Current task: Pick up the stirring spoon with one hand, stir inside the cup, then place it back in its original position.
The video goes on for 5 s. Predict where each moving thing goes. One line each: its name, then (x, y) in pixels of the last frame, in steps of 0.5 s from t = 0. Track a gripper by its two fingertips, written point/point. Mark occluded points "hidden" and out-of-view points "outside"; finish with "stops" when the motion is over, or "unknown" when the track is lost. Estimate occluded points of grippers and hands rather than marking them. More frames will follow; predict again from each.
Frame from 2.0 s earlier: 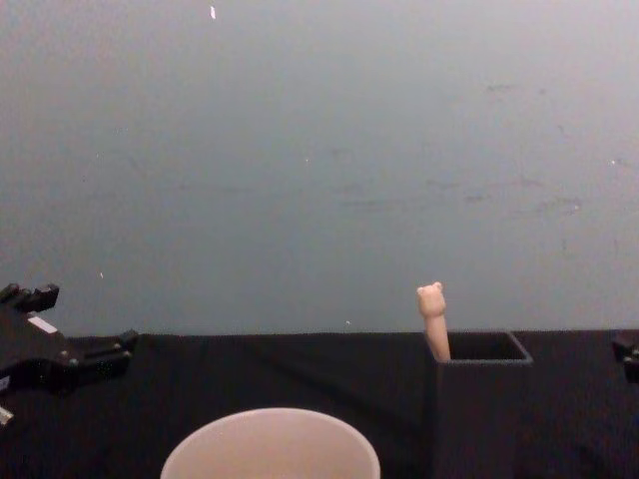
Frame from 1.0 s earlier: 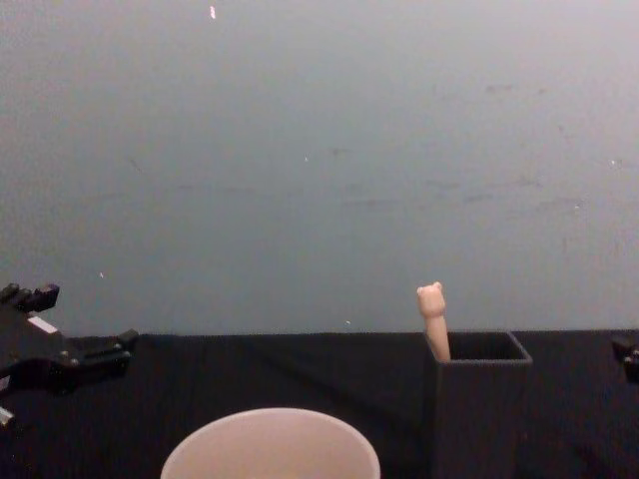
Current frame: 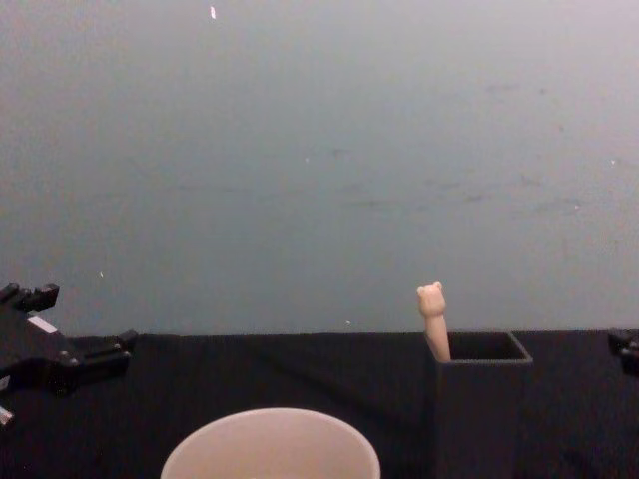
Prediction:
robot's right gripper: (620, 338)/outside (569, 287)/outside (489, 305)/(554, 269) (445, 330)/(504, 291) (415, 326)/(474, 293) (403, 325)/(461, 294) (396, 328)/(454, 297) (396, 332)/(453, 300) (390, 330)/(447, 296) (391, 338)/(448, 302) (396, 333)/(441, 305)

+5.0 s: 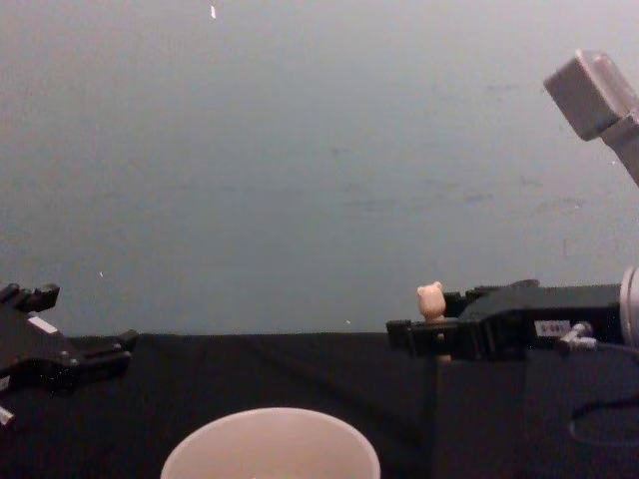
spoon with pink bear handle: (443, 373) (448, 372) (452, 369) (448, 350) (454, 296) (460, 236) (446, 208) (416, 200) (354, 219) stops
robot's right gripper: (396, 333)/(441, 305) (411, 325)/(431, 313) (418, 322)/(428, 316) (414, 296)/(424, 290) (429, 226)/(441, 221) (441, 154)/(453, 150) (427, 125)/(438, 122) (394, 110)/(406, 107) (325, 139)/(337, 135) (330, 137)/(343, 132) (331, 137)/(344, 132)

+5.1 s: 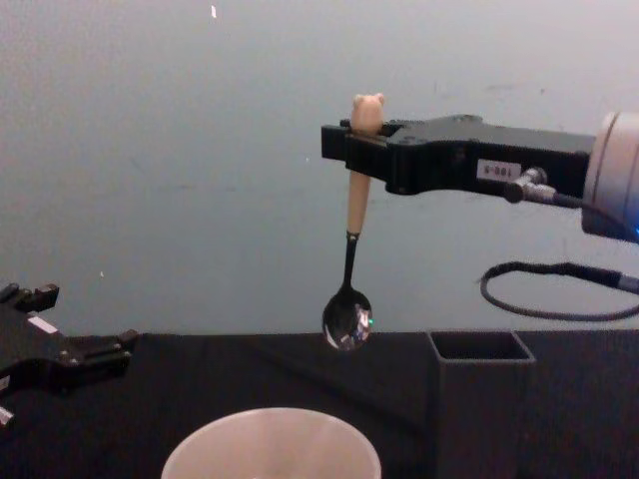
spoon with pink bear handle: (356, 223) (345, 260) (311, 300) (286, 347) (283, 383) (290, 395) (306, 398) (302, 412) (286, 417) (277, 403) (283, 395)
robot's right gripper: (332, 140)/(344, 135) (326, 172)/(339, 167) (285, 211)/(298, 205) (256, 264)/(270, 257) (256, 307)/(270, 299) (261, 315)/(274, 307) (280, 323)/(293, 314) (281, 325)/(294, 317) (239, 342)/(253, 332) (224, 327)/(238, 319) (259, 311)/(272, 304)

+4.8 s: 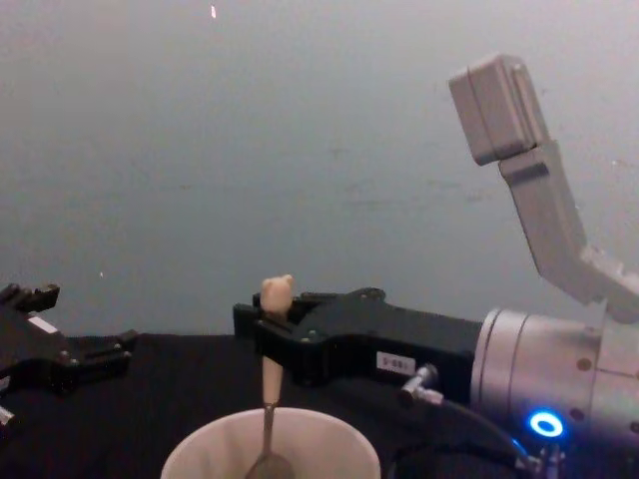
spoon with pink bear handle: (272, 394) (306, 395) (313, 409) (271, 430) (263, 409) (281, 395) (313, 393) (303, 432) (260, 447) (257, 424) (268, 383)
robot's right gripper: (246, 315)/(260, 307) (281, 318)/(294, 311) (288, 327)/(301, 319) (245, 345)/(259, 336) (221, 332)/(235, 324) (253, 316)/(266, 308) (289, 317)/(302, 309) (277, 347)/(289, 338) (229, 361)/(243, 351) (228, 344)/(242, 334) (267, 324)/(280, 316)

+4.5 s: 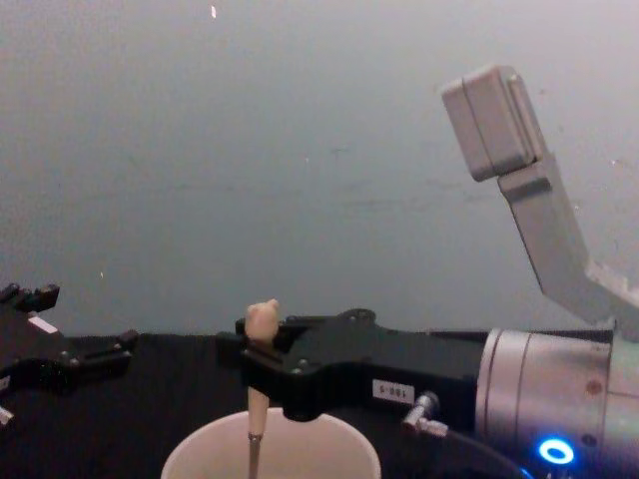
spoon with pink bear handle: (257, 424) (268, 383) (280, 343) (300, 300) (355, 247) (409, 195) (459, 197) (482, 227) (483, 279) (485, 328) (486, 359)
robot's right gripper: (228, 344)/(242, 334) (267, 324)/(280, 316) (271, 310)/(284, 303) (266, 202)/(279, 196) (306, 125)/(320, 120) (394, 97)/(407, 93) (450, 115)/(462, 111) (469, 143)/(482, 139) (467, 201)/(479, 196) (466, 254)/(479, 250) (468, 289)/(480, 284)

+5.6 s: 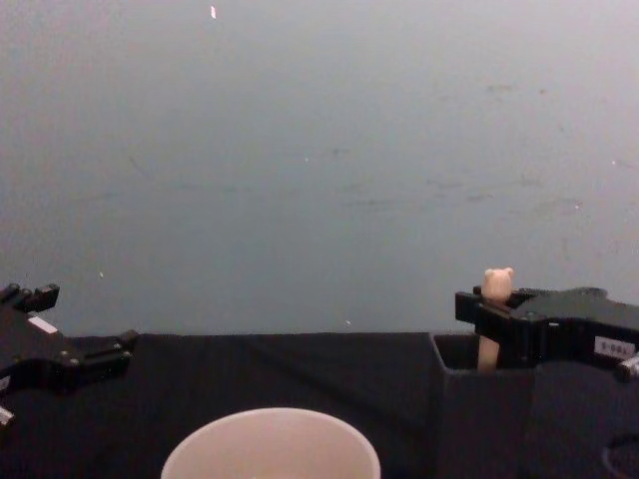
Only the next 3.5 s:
spoon with pink bear handle: (486, 373) (483, 376) (476, 381) stops
robot's right gripper: (467, 303)/(479, 298) (467, 301)/(479, 296) (450, 305)/(488, 292) (436, 310)/(503, 287) (453, 240)/(522, 222) (537, 252)/(618, 229) (537, 333)/(617, 309) (537, 330)/(618, 306)

